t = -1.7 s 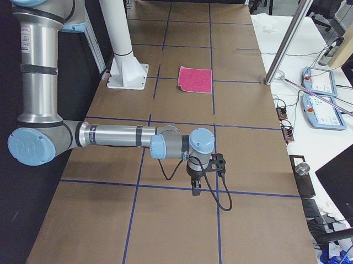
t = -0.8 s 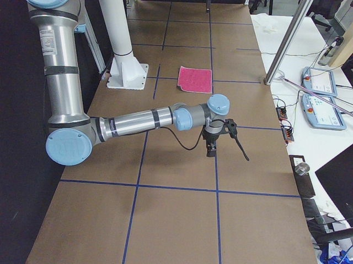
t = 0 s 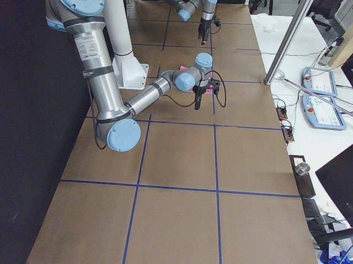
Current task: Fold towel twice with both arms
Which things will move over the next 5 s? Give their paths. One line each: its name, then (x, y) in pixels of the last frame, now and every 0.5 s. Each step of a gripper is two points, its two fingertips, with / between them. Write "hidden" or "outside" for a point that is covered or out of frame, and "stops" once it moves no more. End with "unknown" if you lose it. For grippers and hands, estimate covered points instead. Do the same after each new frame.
robot's left gripper: (198, 40)/(202, 45) (189, 51)/(195, 57) (179, 57)/(186, 63) (176, 58)/(184, 64) (177, 59)/(185, 65) (178, 60)/(185, 66) (178, 62)/(185, 68) (177, 64)/(184, 69) (178, 66)/(182, 69) stops
robot's right gripper: (197, 98)/(196, 109) (188, 90)/(185, 100) (184, 85)/(179, 93) (183, 78)/(177, 86) (187, 80)/(180, 87) stops

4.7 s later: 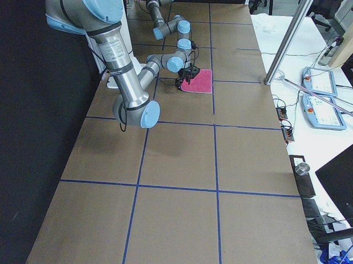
robot's left gripper: (179, 67)/(181, 69) (179, 67)/(181, 69) (180, 68)/(180, 68) (180, 68)/(180, 68) (181, 68)/(181, 68) (181, 68)/(181, 68) (181, 68)/(181, 68) (181, 68)/(181, 68) (181, 68)/(181, 68) (184, 66)/(184, 66) (190, 63)/(190, 63)
robot's right gripper: (187, 82)/(180, 89) (187, 82)/(180, 89) (187, 82)/(180, 89) (186, 83)/(178, 90) (181, 84)/(174, 91) (181, 84)/(174, 91) (180, 86)/(176, 90) (179, 88)/(178, 89) (179, 88)/(179, 88) (182, 87)/(182, 87) (186, 85)/(186, 85)

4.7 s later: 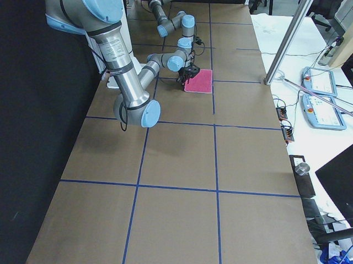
robot's left gripper: (186, 65)/(186, 65) (191, 62)/(191, 62) (193, 61)/(193, 61) (191, 61)/(192, 61) (187, 58)/(187, 58) (185, 56)/(185, 56) (184, 57)/(184, 57) (188, 60)/(188, 60) (194, 62)/(194, 62) (197, 63)/(197, 64) (201, 64)/(201, 64)
robot's right gripper: (183, 86)/(183, 86) (188, 84)/(188, 84) (190, 83)/(190, 84) (188, 82)/(188, 82) (184, 81)/(183, 81) (181, 79)/(181, 79) (180, 79)/(180, 79) (186, 82)/(186, 82) (190, 84)/(190, 84) (194, 85)/(194, 85) (198, 86)/(198, 86)

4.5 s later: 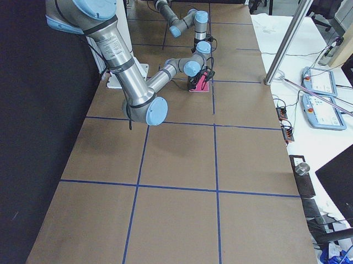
robot's left gripper: (197, 64)/(197, 64) (201, 64)/(201, 64) (203, 65)/(203, 65) (203, 65)/(205, 66) (203, 60)/(211, 63) (205, 55)/(213, 59) (200, 57)/(205, 62) (195, 62)/(199, 67) (194, 66)/(196, 70) (193, 67)/(195, 70) (193, 68)/(194, 70)
robot's right gripper: (195, 85)/(195, 85) (198, 86)/(198, 86) (200, 88)/(200, 88) (201, 88)/(200, 89) (211, 84)/(204, 92) (223, 88)/(217, 98) (223, 96)/(219, 108) (222, 103)/(218, 114) (220, 107)/(217, 118) stops

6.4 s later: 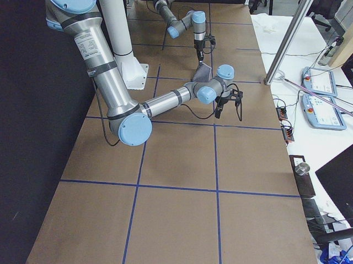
pink and grey towel: (201, 78) (201, 80) (201, 83) (201, 85) stops
robot's left gripper: (200, 65)/(200, 65) (199, 69)/(199, 70) (197, 77)/(197, 77) (195, 83)/(195, 83) (194, 84)/(193, 85) (197, 79)/(192, 85) (203, 62)/(198, 68) (211, 37)/(208, 43) (213, 17)/(211, 21) (212, 1)/(211, 6) outside
robot's right gripper: (221, 106)/(218, 118) (222, 107)/(218, 118) (221, 109)/(217, 120) (221, 110)/(217, 122) (221, 111)/(217, 122) (222, 107)/(218, 119) (223, 101)/(220, 114) (225, 104)/(223, 118) (222, 124)/(222, 139) (218, 140)/(219, 156) (215, 143)/(217, 160)

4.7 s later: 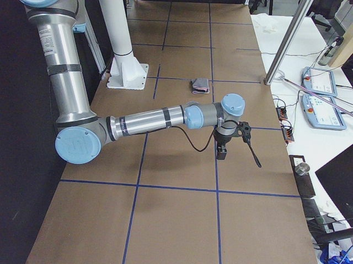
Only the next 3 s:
robot's left gripper: outside/(209, 2) outside/(199, 0) stops
robot's right gripper: (217, 142)/(218, 158) (214, 145)/(216, 162) (211, 148)/(212, 165) (209, 152)/(209, 169) (202, 163)/(200, 180) (198, 167)/(196, 185) (200, 167)/(198, 185)

